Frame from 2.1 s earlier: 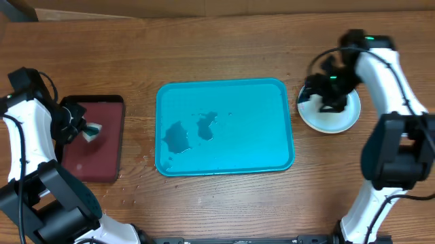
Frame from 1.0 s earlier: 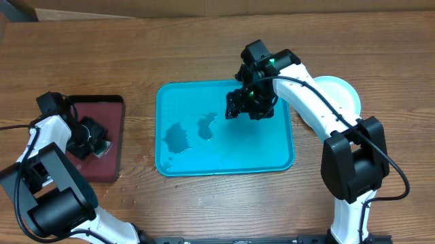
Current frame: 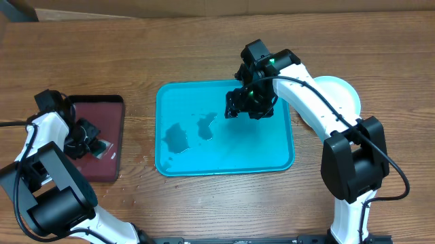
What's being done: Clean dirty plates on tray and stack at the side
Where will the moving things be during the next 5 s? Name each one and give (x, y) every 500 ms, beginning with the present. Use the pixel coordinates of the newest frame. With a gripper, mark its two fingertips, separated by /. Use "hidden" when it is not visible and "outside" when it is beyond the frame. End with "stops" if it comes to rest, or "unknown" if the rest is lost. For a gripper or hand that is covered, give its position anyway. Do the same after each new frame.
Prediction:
robot's left gripper: (90, 147)/(92, 145) (89, 142)/(92, 139) (99, 153)/(103, 149) (84, 145)/(92, 136) (63, 125)/(92, 97) (94, 154)/(126, 133) (106, 172)/(135, 148) (108, 171)/(136, 146) (111, 171)/(137, 146) stops
robot's right gripper: (227, 117)/(250, 117) (227, 117)/(250, 117) (227, 117)/(249, 116) (227, 115)/(250, 115) (250, 108)/(279, 107) (252, 156)/(290, 146) (253, 150)/(293, 140) (253, 151)/(292, 141) (254, 152)/(294, 141) (304, 97)/(343, 104) (319, 127)/(352, 125)

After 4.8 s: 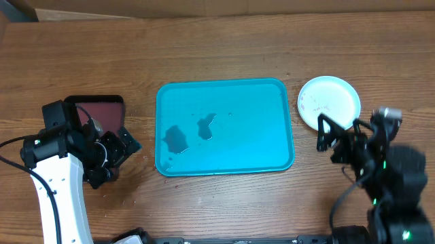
robot's left gripper: (113, 172)/(139, 147) (113, 172)/(139, 147) (113, 172)/(139, 147) (113, 172)/(139, 147) (113, 172)/(139, 147) (113, 172)/(139, 147) (113, 172)/(139, 147) (113, 155)/(141, 135) (135, 140)/(164, 137) (135, 144)/(166, 144) (129, 146)/(163, 146)
robot's right gripper: (320, 118)/(353, 122) (318, 133)/(350, 127) (322, 133)/(354, 130) (319, 137)/(354, 136) stops

